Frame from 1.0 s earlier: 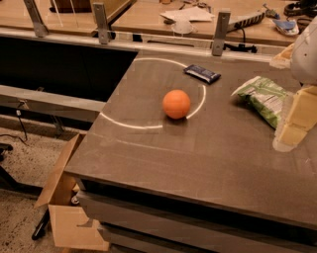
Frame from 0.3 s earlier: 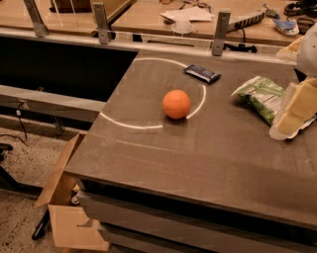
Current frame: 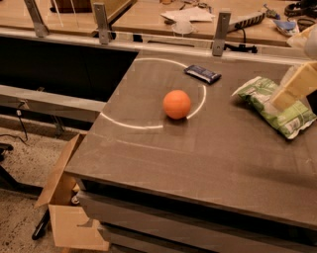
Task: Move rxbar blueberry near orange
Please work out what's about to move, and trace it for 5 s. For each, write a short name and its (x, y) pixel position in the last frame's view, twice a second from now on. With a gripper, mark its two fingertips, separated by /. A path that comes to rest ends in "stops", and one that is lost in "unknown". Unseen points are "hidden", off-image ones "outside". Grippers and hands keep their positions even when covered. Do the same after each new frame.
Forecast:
dark blue rxbar blueberry bar: (202, 74) (202, 74) (202, 74) (202, 74) (202, 74) (202, 74) (202, 74) (202, 74) (202, 74) (205, 71) (209, 67)
robot gripper with yellow fingers: (270, 108)/(289, 43) (255, 85)/(283, 33) (234, 80)/(262, 39) (229, 80)/(258, 40) (217, 78)/(249, 46) (209, 85)/(239, 54) (203, 90)/(230, 61) (197, 87)/(220, 67) (198, 82)/(216, 67) (206, 75)/(212, 69) (212, 71)/(217, 65)

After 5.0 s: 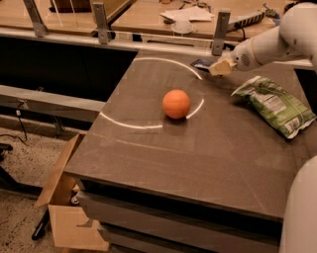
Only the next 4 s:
dark blue rxbar blueberry bar: (209, 67) (233, 59) (243, 67) (245, 79) (237, 89) (227, 104) (220, 113) (214, 119) (211, 126)
robot gripper with yellow fingers: (212, 71)/(217, 65) (238, 63)/(242, 53) (250, 70)/(253, 59) (253, 81)/(256, 69) (245, 92)/(248, 80) (234, 108)/(237, 96) (226, 116)/(230, 104) (220, 121)/(224, 107) (213, 126)/(219, 108)

